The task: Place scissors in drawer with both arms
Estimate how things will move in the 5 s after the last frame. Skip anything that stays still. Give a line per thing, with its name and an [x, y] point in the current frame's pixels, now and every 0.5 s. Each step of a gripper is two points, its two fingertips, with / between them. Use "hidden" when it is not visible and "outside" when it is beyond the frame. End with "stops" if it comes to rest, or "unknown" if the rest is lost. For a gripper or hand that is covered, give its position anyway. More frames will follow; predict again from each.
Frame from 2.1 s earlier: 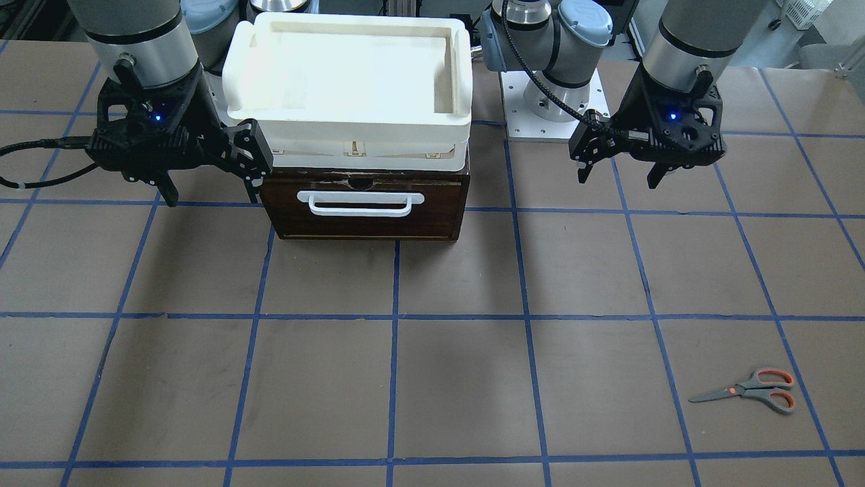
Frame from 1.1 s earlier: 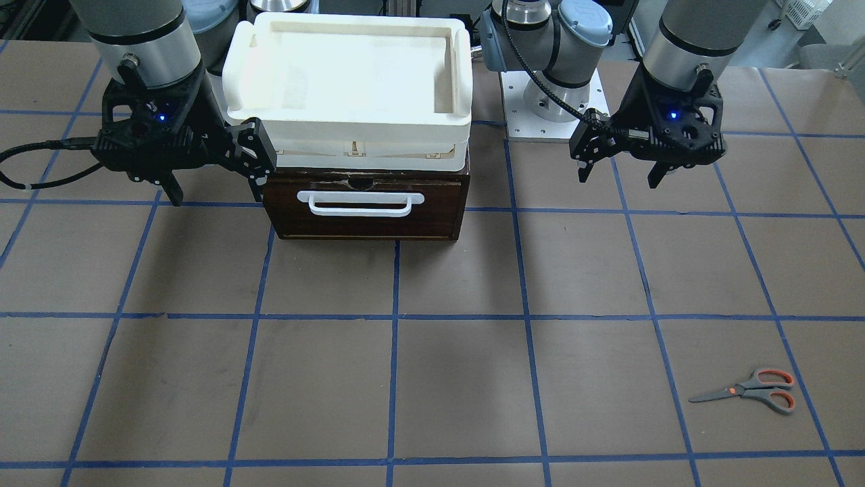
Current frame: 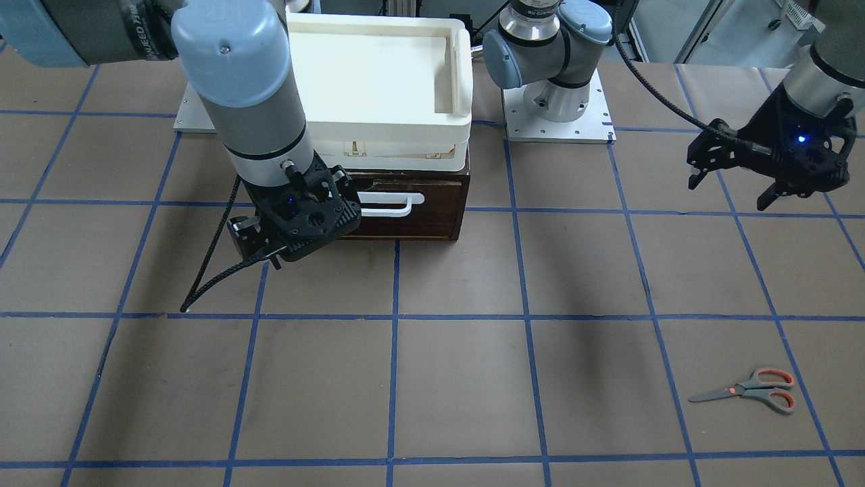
robot's left gripper: [751, 208]/[689, 188] [766, 253]/[711, 221] [772, 309]/[724, 270] [769, 347]/[730, 303] [769, 382]/[740, 334] [763, 403]/[739, 355] [748, 410]/[726, 362] [746, 411]/[725, 363] [753, 416]/[732, 367] stops
robot's right gripper: [338, 232]/[279, 263] [357, 230]/[315, 272] [367, 223]/[336, 271] [373, 222]/[353, 274] [365, 219]/[356, 271] [354, 211]/[348, 263] [359, 208]/[354, 260] stops

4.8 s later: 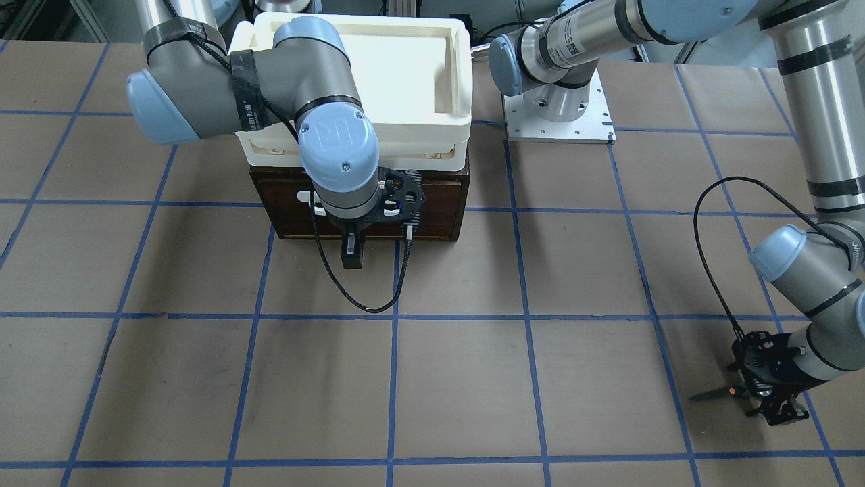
orange-handled scissors: [754, 391] [759, 385] [764, 378] [764, 355] [759, 316] [748, 312] stops
wooden drawer with white handle: [364, 187] [364, 187] [364, 187] [364, 187] [364, 187] [364, 190] [364, 197] [364, 207] [364, 216] [364, 225] [362, 233]
robot's left gripper: [748, 413]/[730, 371] [751, 397]/[743, 380] [756, 398]/[748, 381] [755, 365]/[748, 347] [752, 328]/[745, 309] [740, 324]/[735, 305] stops
robot's right gripper: [360, 202]/[356, 253] [360, 204]/[356, 255] [361, 209]/[357, 259] [359, 210]/[356, 260] [359, 214]/[355, 264] [362, 226]/[359, 275] [366, 239]/[364, 288] [369, 256]/[369, 305] [366, 265]/[365, 315] [369, 292]/[368, 345] [366, 308]/[363, 362]

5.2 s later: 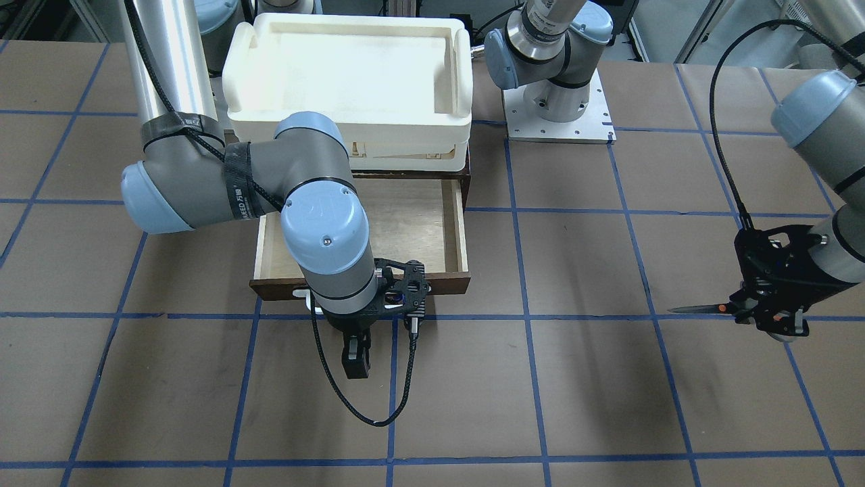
orange-handled scissors: [742, 308] [740, 309] [738, 310] [735, 311] [693, 312] [642, 309] [573, 294] [505, 279] [462, 261] [429, 243] [402, 229]
robot's left gripper: [737, 320]/[732, 302] [736, 321]/[731, 302] [735, 321]/[730, 302] [731, 322]/[727, 303] [703, 323]/[700, 304] [640, 323]/[638, 304] [573, 311]/[571, 292] [498, 288]/[497, 269] [436, 263]/[436, 245] [402, 240]/[403, 224] [397, 234]/[398, 217]
robot's right gripper: [365, 310]/[362, 365] [365, 313]/[361, 368] [363, 310]/[354, 366] [362, 296]/[339, 353] [329, 280]/[284, 331] [305, 259]/[243, 298] [295, 230]/[226, 257] [275, 190]/[204, 210] [260, 177]/[189, 191] [254, 179]/[183, 185] [250, 178]/[179, 180]

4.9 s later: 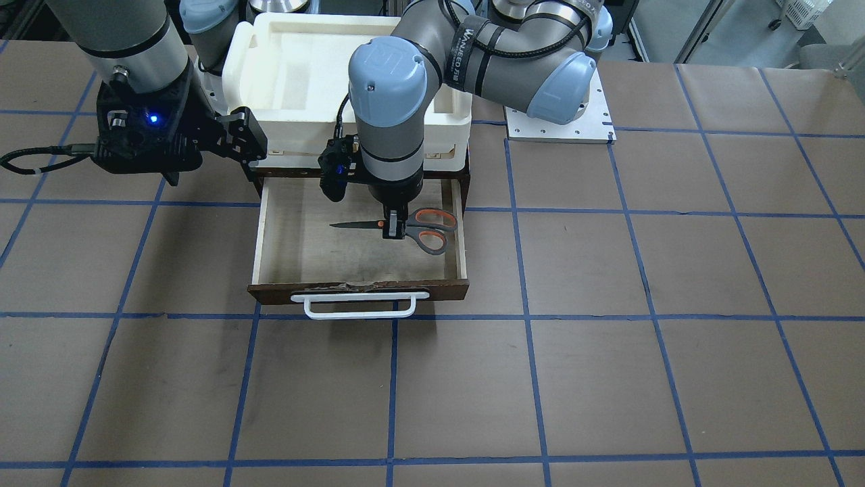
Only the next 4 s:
robot's left gripper: [398, 234]/[399, 218] [396, 233]/[397, 217] [396, 236]/[396, 213] [398, 239]/[397, 208] [450, 252]/[426, 220] [556, 250]/[491, 226] [613, 232]/[545, 225] [633, 223]/[566, 219] [649, 216]/[583, 214]

